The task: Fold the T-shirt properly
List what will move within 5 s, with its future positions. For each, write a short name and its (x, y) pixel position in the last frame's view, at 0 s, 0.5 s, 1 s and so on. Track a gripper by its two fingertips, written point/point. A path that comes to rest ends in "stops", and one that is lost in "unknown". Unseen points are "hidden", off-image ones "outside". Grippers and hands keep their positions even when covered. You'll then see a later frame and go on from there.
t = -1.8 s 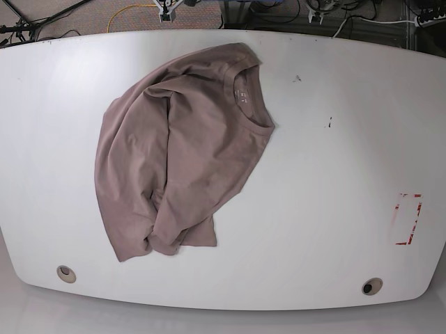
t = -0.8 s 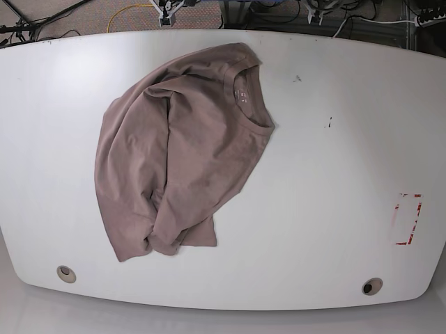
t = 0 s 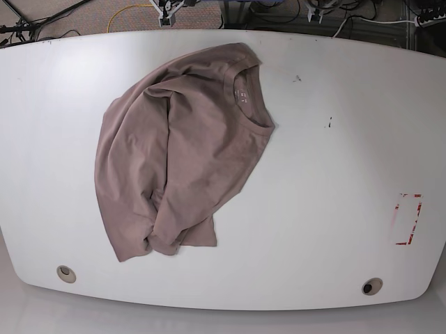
robot's left gripper: (317, 3)/outside (317, 3)/outside (317, 3)/outside (317, 3)/outside (318, 12)/(303, 9) (321, 14)/(305, 10) (333, 16)/(316, 11) (337, 14)/(319, 9) (342, 13)/(321, 7) (364, 20)/(343, 15) (380, 52)/(356, 49)
robot's right gripper: (185, 5)/(180, 5) (185, 5)/(180, 5) (185, 5)/(180, 5) (185, 5)/(180, 5) (182, 7)/(178, 6) (182, 8)/(177, 7) (171, 11)/(166, 11) (159, 6)/(154, 7) (148, 11)/(143, 11) (149, 29)/(143, 29) (151, 69)/(145, 69)

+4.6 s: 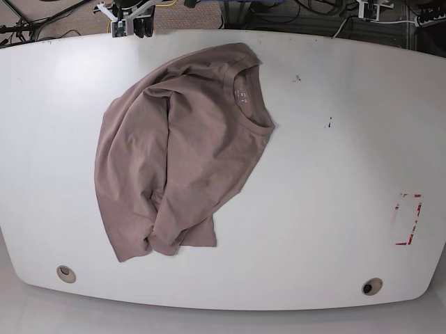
mauve T-shirt: (176, 148) (176, 148) (176, 148) (176, 148) (176, 148) (177, 148) (177, 149) (174, 158) (172, 179) (182, 205) (200, 243)
robot's left gripper: (367, 27)/(345, 23) (384, 57)/(355, 55) (396, 80)/(363, 78) (426, 78)/(394, 80) (427, 78)/(395, 80) (426, 77)/(394, 78) (426, 77)/(394, 78) (425, 77)/(393, 79) (402, 85)/(369, 85) (374, 99)/(341, 97) (337, 120)/(305, 115)
robot's right gripper: (149, 36)/(143, 37) (156, 77)/(150, 77) (212, 107)/(185, 115) (263, 114)/(241, 131) (271, 113)/(252, 132) (276, 119)/(257, 137) (268, 134)/(261, 140) (255, 155)/(252, 157) (248, 239)/(245, 241) (229, 301)/(226, 304) outside

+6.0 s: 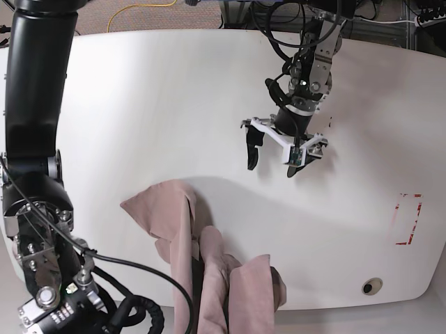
mauve T-shirt: (211, 285) (221, 283) (226, 279) (223, 275) (216, 278) (215, 282) (218, 276) (225, 260) (239, 254) (254, 250) (314, 303)
robot's left gripper: (288, 181)/(255, 175) (285, 201)/(252, 196) (285, 202)/(251, 197) (283, 191)/(252, 186) (257, 186)/(251, 184) (253, 188)/(252, 187) (276, 190)/(275, 190) (324, 199)/(323, 199) (404, 212)/(403, 212) outside outside

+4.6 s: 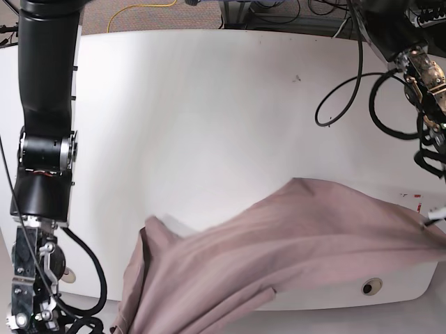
mauve T-shirt: (268, 254) (311, 302) (296, 288) (278, 234) (259, 179) (263, 157) (262, 141) stops
robot's left gripper: outside outside outside outside (430, 143)/(429, 143) (435, 102)/(434, 101) (433, 88)/(432, 88) (432, 87)/(432, 87) (426, 89)/(425, 89) stops
robot's right gripper: outside outside outside (97, 268)/(94, 268) (108, 174)/(105, 175) (121, 125)/(119, 126) (128, 104)/(125, 104) (138, 101)/(116, 105) (142, 129)/(119, 132) (139, 131)/(117, 133) (140, 131)/(139, 131)

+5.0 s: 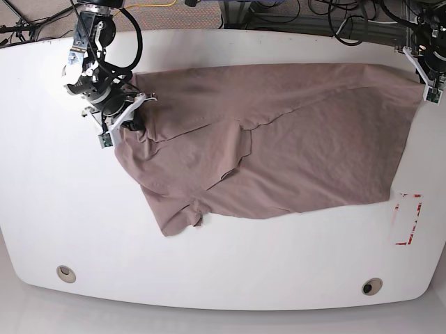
mauve T-shirt: (262, 140) (260, 137) (257, 135) (256, 133) (256, 133) (256, 133) (256, 132) (256, 132) (254, 138) (250, 149) (237, 178)
robot's left gripper: (425, 91)/(424, 90) (426, 95)/(425, 95) (428, 97)/(427, 96) (432, 102)/(431, 102) (433, 103)/(432, 103) (433, 103)/(432, 102) (433, 102)/(432, 102) (433, 103)/(432, 102) (430, 107)/(429, 106) (413, 142)/(412, 141) (421, 217)/(420, 216)
robot's right gripper: (140, 131)/(139, 131) (137, 128)/(136, 128) (122, 114)/(121, 114) (123, 121)/(109, 123) (154, 117)/(131, 123) (153, 113)/(130, 117) (146, 112)/(132, 115) (147, 99)/(140, 101) (146, 103)/(145, 103) (121, 145)/(120, 145) (87, 212)/(87, 212)

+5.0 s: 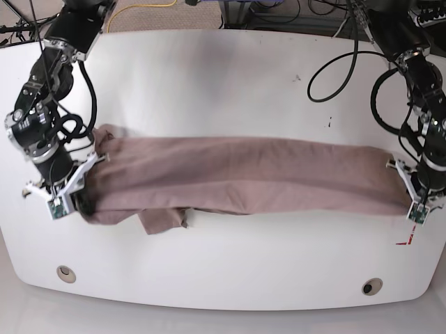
mauve T-shirt: (237, 178) (232, 241) (227, 304) (222, 314) (217, 307) (219, 306) (224, 311) (220, 287) (208, 243) (219, 201) (235, 159)
robot's left gripper: (421, 217)/(420, 216) (436, 305)/(435, 305) outside outside outside outside outside outside (431, 296)/(430, 296) (432, 186)/(431, 186) (431, 121)/(431, 121)
robot's right gripper: (87, 212)/(87, 212) (55, 297)/(55, 297) outside outside outside outside outside outside (54, 269)/(54, 270) (75, 174)/(75, 174) (92, 118)/(92, 118)

